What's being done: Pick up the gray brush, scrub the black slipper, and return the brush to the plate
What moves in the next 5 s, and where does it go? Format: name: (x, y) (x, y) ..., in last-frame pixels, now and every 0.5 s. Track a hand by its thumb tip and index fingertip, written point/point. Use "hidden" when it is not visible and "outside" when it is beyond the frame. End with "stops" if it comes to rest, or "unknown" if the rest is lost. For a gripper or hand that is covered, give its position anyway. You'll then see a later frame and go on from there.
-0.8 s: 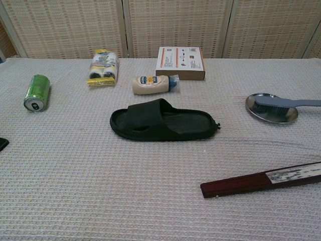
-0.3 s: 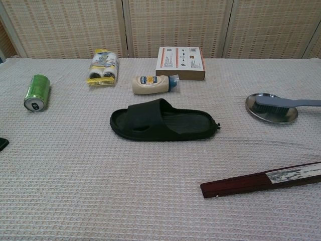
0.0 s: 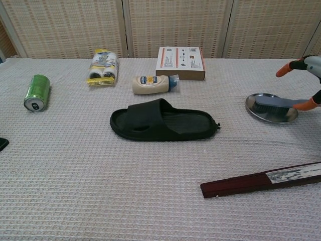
gray brush: (290, 104) (290, 105) (290, 106) (290, 107) (282, 102) (254, 96) (215, 102) (197, 115) (188, 119) (188, 117) (188, 114)
black slipper: (164, 122) (164, 122) (164, 122) (164, 122) (164, 122) (164, 122) (164, 122) (162, 122) (159, 120) (158, 118) (157, 117)
robot hand with orange fingertips: (294, 106)/(277, 75) (280, 112)/(271, 90) (271, 116)/(269, 98) (268, 113)/(269, 97) (261, 107)/(260, 91) (235, 104)/(230, 88) (205, 113)/(196, 98) (192, 126)/(181, 111) (184, 130)/(172, 114) (184, 129)/(172, 113) (185, 126)/(173, 110)

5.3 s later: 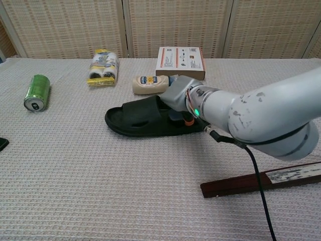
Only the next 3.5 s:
gray brush: (191, 112) (174, 111) (183, 111) (192, 106) (215, 101) (267, 95) (280, 100) (278, 102)
black slipper: (157, 117) (151, 118) (153, 119) (151, 122) (147, 124) stops
robot hand with orange fingertips: (188, 124)/(176, 109) (172, 125)/(160, 108) (181, 124)/(168, 108) (190, 118)/(177, 102) (211, 111)/(199, 96) (256, 103)/(248, 87) (267, 107)/(255, 90) (267, 109)/(247, 91)

